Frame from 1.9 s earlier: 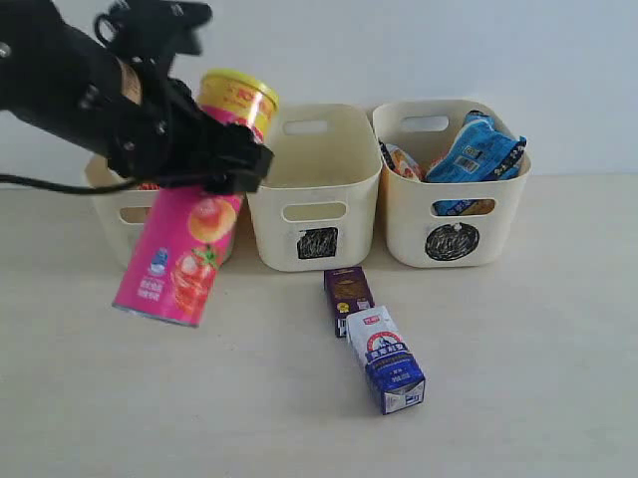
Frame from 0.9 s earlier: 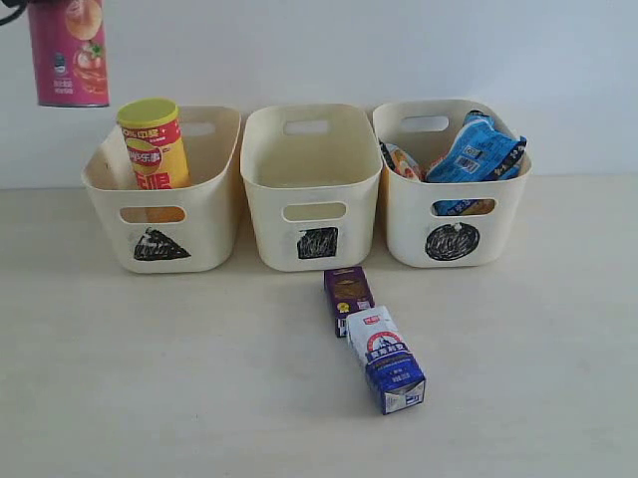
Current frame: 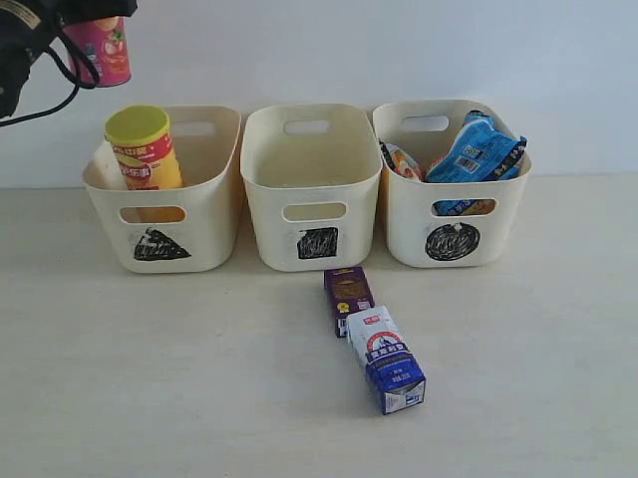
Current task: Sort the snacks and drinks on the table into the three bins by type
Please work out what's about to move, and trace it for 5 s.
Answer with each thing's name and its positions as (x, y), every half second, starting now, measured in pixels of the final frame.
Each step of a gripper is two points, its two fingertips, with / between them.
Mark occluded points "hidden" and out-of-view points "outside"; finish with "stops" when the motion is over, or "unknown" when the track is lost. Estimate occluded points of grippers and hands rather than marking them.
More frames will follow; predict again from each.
pink chips can: (94, 12) (110, 39) (130, 63) (154, 143) (150, 154) stops
robot's left gripper: outside outside/(136, 2) (107, 33)/(154, 33) (124, 40)/(180, 46) (90, 11)/(109, 13) (40, 35)/(44, 36) (49, 72)/(52, 72) (192, 173)/(195, 175) (305, 298)/(309, 301) (334, 321)/(363, 336) (325, 317)/(415, 341)

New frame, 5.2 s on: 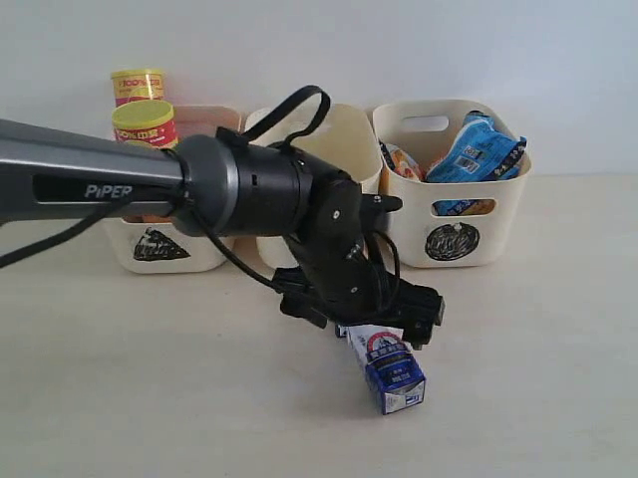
blue and white milk carton: (386, 360) (380, 361) (359, 357) (342, 326) (332, 238) (321, 150) (312, 151) (306, 207) (302, 208) (298, 208) hidden
robot's left gripper: (331, 322)/(421, 343) (333, 342)/(417, 361) (347, 351)/(390, 363) (342, 304)/(386, 323) (350, 108)/(393, 131) (323, 70)/(360, 86) (312, 105)/(346, 120) (295, 101)/(351, 125) (296, 94)/(352, 119) (305, 193)/(308, 194) (351, 285)/(358, 287)

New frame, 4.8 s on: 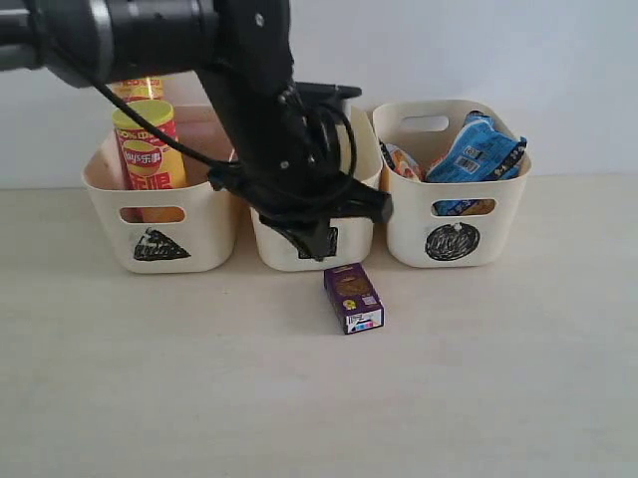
purple drink carton: (354, 298) (354, 298) (354, 298) (353, 281) (351, 265) (350, 248) (311, 131) (327, 148) (351, 197) stops
robot's left gripper: (316, 247)/(320, 248) (328, 297)/(408, 318) (312, 274)/(399, 283) (321, 293)/(403, 301) (331, 309)/(372, 317) (336, 254)/(377, 271) (314, 109)/(355, 123) (279, 120)/(326, 133) (258, 117)/(311, 132) (208, 130)/(212, 132) (158, 167)/(162, 169)

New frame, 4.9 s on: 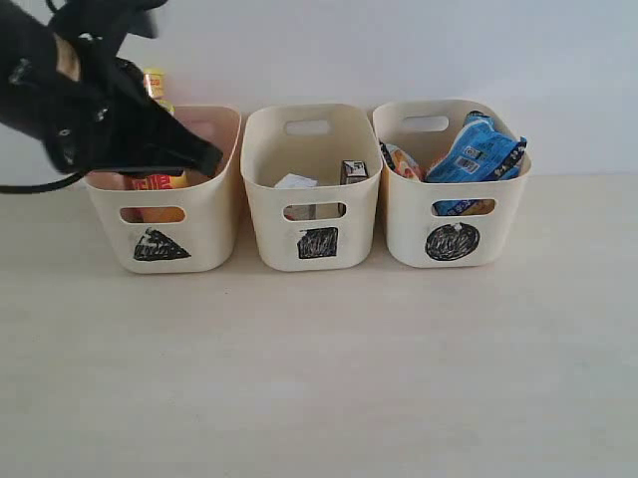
robot's left gripper: (173, 161)/(177, 162) (84, 226)/(89, 228) (76, 253)/(80, 255) outside outside outside outside outside outside stops

